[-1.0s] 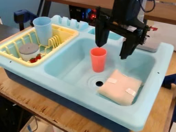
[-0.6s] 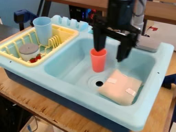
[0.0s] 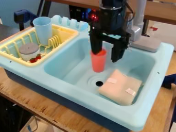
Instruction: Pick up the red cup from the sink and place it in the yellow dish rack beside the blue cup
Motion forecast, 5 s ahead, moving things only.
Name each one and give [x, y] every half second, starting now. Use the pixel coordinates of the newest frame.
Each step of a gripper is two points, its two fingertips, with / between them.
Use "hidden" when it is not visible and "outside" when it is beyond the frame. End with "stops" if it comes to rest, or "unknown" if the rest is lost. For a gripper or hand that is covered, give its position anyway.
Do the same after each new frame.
red cup: [98, 60] [98, 61] [98, 60] [96, 60] [91, 42] [81, 23] [68, 15] [67, 22] [61, 22] [59, 27] [59, 32]
black robot gripper: [95, 54]/[114, 61] [97, 58]/[114, 64] [98, 57]/[109, 62] [98, 58]/[103, 62] [94, 41]/[98, 44] [84, 22]/[89, 25] [72, 15]/[77, 18] [72, 21]/[76, 24] [66, 20]/[70, 23] [63, 25]/[67, 27] [62, 29]/[66, 31]

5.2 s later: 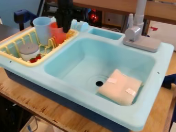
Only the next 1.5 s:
red cup: [58, 33] [59, 39] stops
black robot gripper: [61, 30]/[65, 32] [57, 32]/[66, 33] [53, 27]/[71, 28] [54, 26]/[77, 29]

